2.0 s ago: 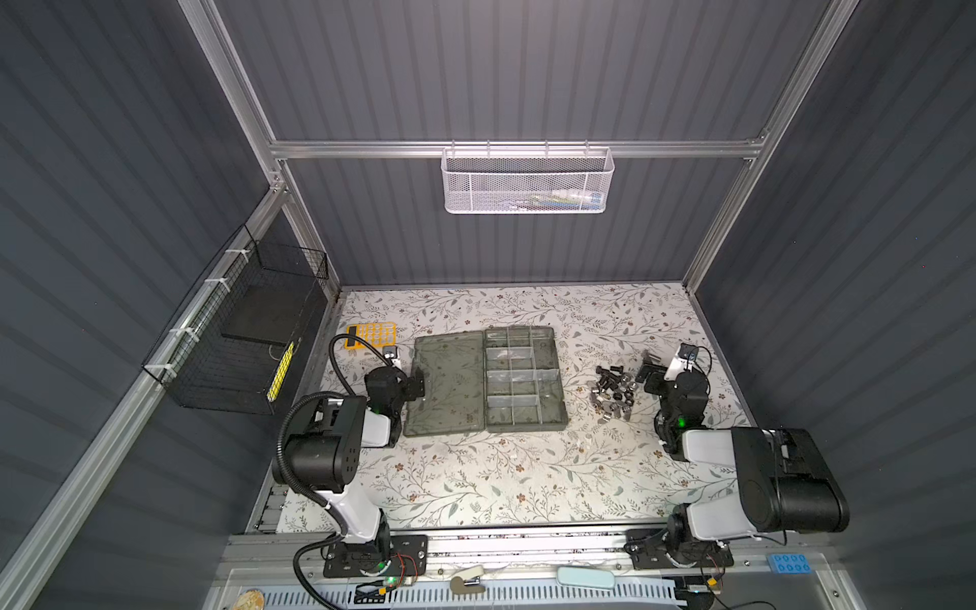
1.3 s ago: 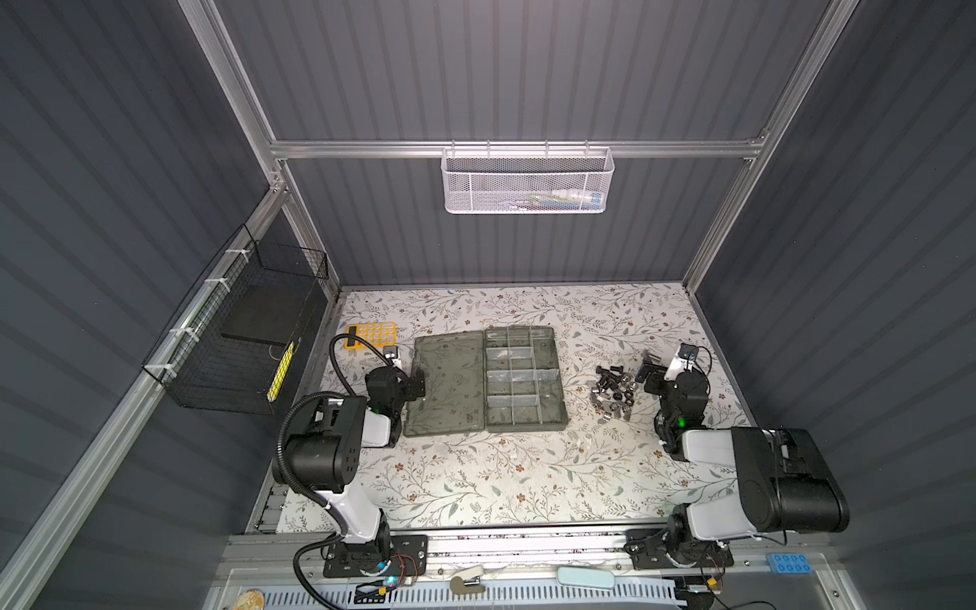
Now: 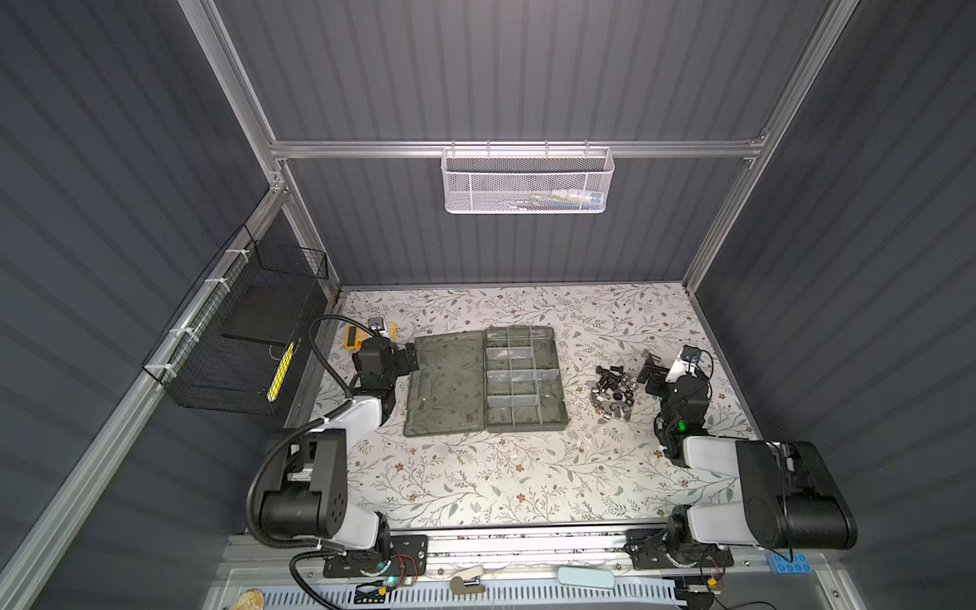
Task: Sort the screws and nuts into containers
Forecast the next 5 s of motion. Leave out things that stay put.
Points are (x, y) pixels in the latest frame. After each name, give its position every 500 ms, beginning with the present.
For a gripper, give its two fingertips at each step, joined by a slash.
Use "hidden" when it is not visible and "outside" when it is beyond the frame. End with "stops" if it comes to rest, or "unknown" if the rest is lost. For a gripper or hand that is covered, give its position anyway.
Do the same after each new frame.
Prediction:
silver bolt: (651, 355) (651, 355) hidden (651, 355) (651, 355) (651, 355) (651, 355) (650, 355) (621, 340) (561, 323) (541, 339)
robot's left gripper: (371, 351)/(408, 345) (397, 355)/(435, 346) (445, 345)/(481, 337) (488, 325)/(523, 322) (499, 333)/(534, 335) (507, 337)/(541, 341) (509, 338)/(544, 343) (509, 338)/(544, 343) (502, 337)/(539, 342) (501, 358)/(535, 366) (493, 371)/(526, 376)
robot's right gripper: (649, 355)/(687, 365) (675, 338)/(710, 360) (647, 361)/(683, 380) (644, 345)/(676, 363) (637, 349)/(665, 361) (637, 355)/(659, 364) (640, 353)/(656, 360) (637, 356)/(653, 363) (611, 340)/(627, 345) (554, 321)/(570, 325) (534, 339)/(549, 342)

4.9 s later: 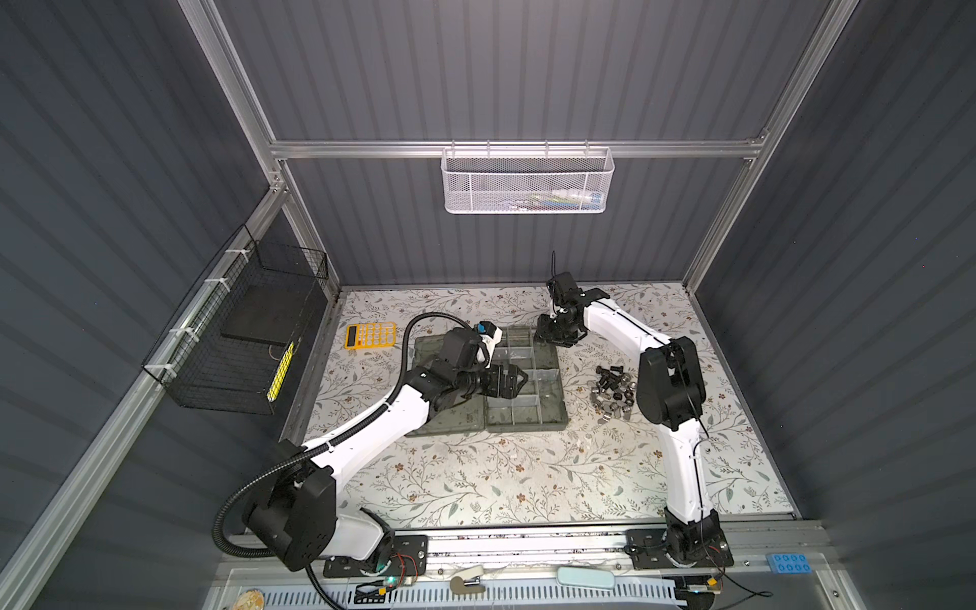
silver bolt: hidden hidden hidden hidden (651, 377) (651, 377) (651, 377) (651, 377) (650, 374) (634, 361) (589, 338)
robot's left gripper: (493, 373)/(526, 378) (495, 372)/(528, 377) (496, 376)/(528, 379) (504, 366)/(535, 370) (528, 363)/(558, 366) (565, 350)/(594, 354) (572, 355)/(600, 357) (574, 353)/(602, 355) (568, 358)/(598, 360) (563, 351)/(594, 355) (541, 353)/(573, 359)
robot's right gripper: (535, 340)/(551, 342) (533, 343)/(550, 346) (527, 339)/(553, 344) (540, 326)/(573, 331) (619, 351)/(653, 368) (641, 368)/(665, 382) (643, 379)/(663, 389) (646, 377)/(659, 383) (650, 379)/(654, 380) (641, 363)/(646, 365) (579, 331)/(583, 333)

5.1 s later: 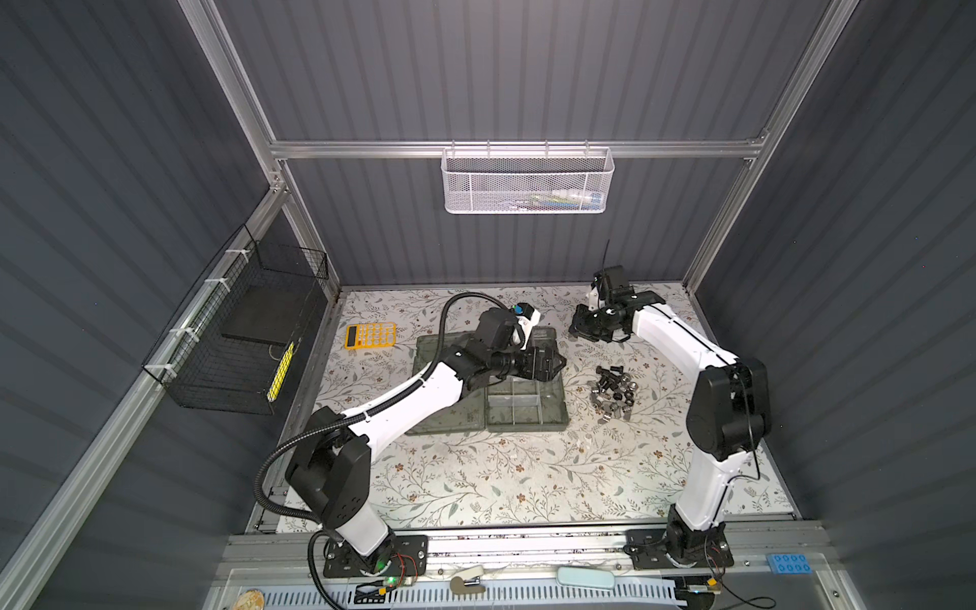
silver bolt: (576, 334) (551, 343) (546, 352) (545, 355) (544, 355) (544, 355) (544, 355) hidden hidden hidden hidden
robot's left gripper: (531, 356)/(563, 362) (501, 364)/(534, 366) (492, 370)/(526, 373) (488, 374)/(521, 375) (499, 379)/(533, 382) (527, 383)/(561, 388) (550, 376)/(585, 381) (554, 372)/(589, 378) (550, 379)/(584, 386) (544, 376)/(579, 383) (542, 376)/(578, 382)
robot's right gripper: (570, 330)/(574, 332) (543, 345)/(547, 347) (539, 352)/(545, 354) (535, 345)/(551, 350) (549, 338)/(582, 345) (598, 364)/(632, 374) (612, 364)/(635, 372) (610, 362)/(629, 367) (608, 369)/(623, 371) (609, 367)/(621, 369) (607, 360)/(620, 362)

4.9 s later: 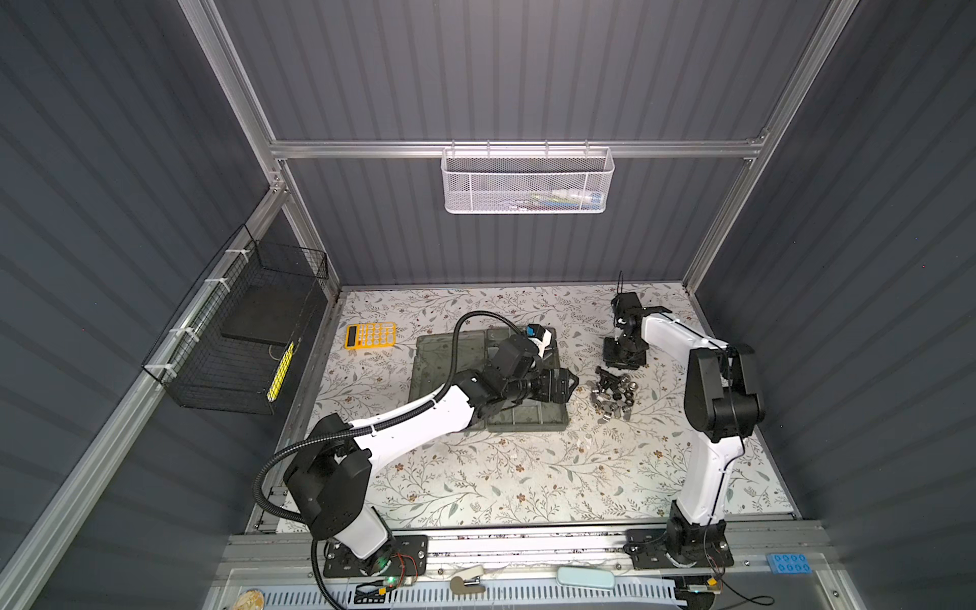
black bolt: (615, 364) (591, 359) (555, 375) (548, 389) (548, 391) (549, 392) hidden hidden hidden hidden hidden
robot's left gripper: (543, 376)/(578, 382) (535, 381)/(570, 385) (511, 401)/(545, 403) (505, 404)/(539, 404) (505, 401)/(540, 401) (519, 387)/(554, 387) (542, 379)/(577, 382) (553, 379)/(587, 384) (550, 379)/(584, 384) stops
robot's right gripper: (608, 365)/(621, 367) (582, 357)/(595, 357) (548, 373)/(562, 373) (540, 386)/(558, 386) (540, 381)/(562, 381) (555, 360)/(591, 362) (586, 354)/(621, 361) (582, 370)/(615, 377) (578, 366)/(611, 373) (576, 368)/(609, 375) (568, 366)/(600, 371)

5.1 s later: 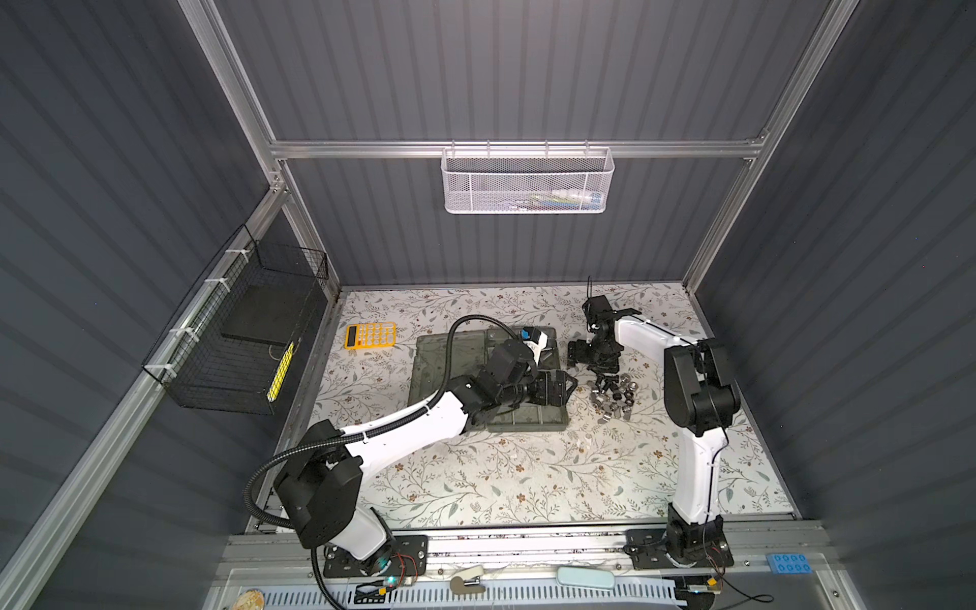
black bolt: (598, 371) (592, 371) (590, 371) (587, 371) (587, 371) (587, 373) (582, 375) (568, 383) (557, 392) (552, 405) (551, 408)
robot's left gripper: (542, 379)/(577, 384) (540, 380)/(575, 385) (539, 380)/(574, 386) (538, 382)/(572, 387) (536, 383)/(571, 388) (535, 382)/(570, 387) (531, 380)/(566, 384) (510, 372)/(544, 372) (499, 399)/(532, 397) stops
robot's right gripper: (569, 366)/(598, 371) (572, 370)/(591, 372) (578, 372)/(590, 373) (582, 373)/(585, 373) (581, 373)/(585, 373) (581, 378)/(585, 379) (582, 369)/(586, 370) (566, 366)/(570, 367) (552, 399)/(556, 399) (545, 410)/(549, 410) (547, 414)/(552, 414)

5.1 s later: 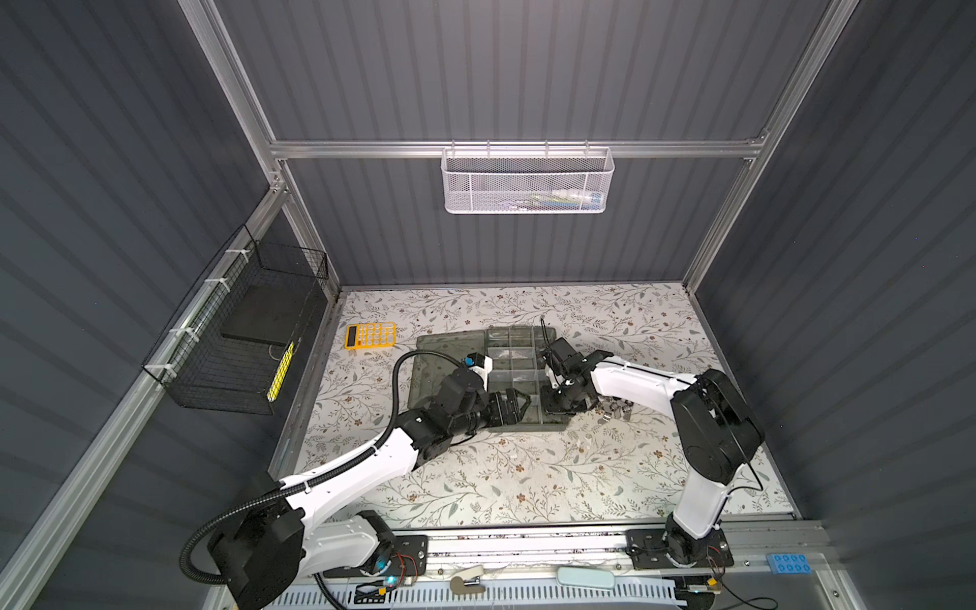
robot's left gripper: (498, 404)/(530, 400) (498, 404)/(530, 400) (498, 401)/(531, 397) (512, 378)/(546, 378) (537, 372)/(572, 374) (555, 371)/(588, 373) (561, 370)/(594, 374) (562, 375)/(595, 380) (557, 377)/(589, 381) stops
robot's right gripper: (547, 414)/(552, 414) (544, 413)/(555, 413) (544, 403)/(562, 402) (555, 379)/(584, 381) (600, 365)/(634, 378) (601, 370)/(624, 380) (602, 371)/(621, 378) (608, 376)/(620, 380) (607, 377)/(619, 379) (606, 374)/(618, 377) (602, 368)/(614, 370)

